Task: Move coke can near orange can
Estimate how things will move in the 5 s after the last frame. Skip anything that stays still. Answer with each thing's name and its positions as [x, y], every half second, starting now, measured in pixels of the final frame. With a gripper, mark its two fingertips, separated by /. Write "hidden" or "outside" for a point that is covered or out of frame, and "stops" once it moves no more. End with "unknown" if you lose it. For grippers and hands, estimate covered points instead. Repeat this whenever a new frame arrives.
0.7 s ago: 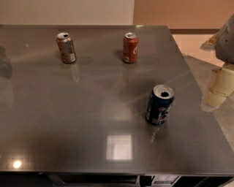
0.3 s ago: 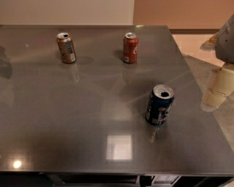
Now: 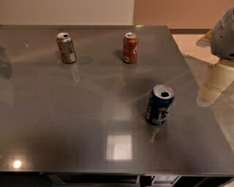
red coke can: [131, 48] [131, 48] [131, 48] [131, 48] [131, 48] [131, 48] [131, 48] [131, 48] [131, 48] [130, 47] [122, 46]
robot gripper: [203, 103]/[198, 44] [191, 93]/[187, 39] [179, 80]/[178, 34] [167, 69]/[168, 30] [154, 64]/[158, 31] [142, 59]/[147, 33] [133, 55]/[139, 33] [127, 53]/[133, 32] [123, 50]/[130, 32] [125, 48]/[128, 39] [117, 46]/[120, 38]

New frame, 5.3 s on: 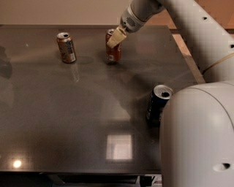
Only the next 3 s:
red coke can: [114, 45] [102, 46] [91, 47] [87, 47] [85, 48] [85, 49] [84, 50]
robot gripper: [110, 45]/[112, 37] [98, 47]/[100, 38] [87, 47]/[90, 39] [81, 48]/[85, 39] [80, 48]/[83, 40] [79, 49]/[82, 41] [79, 50]/[82, 42]

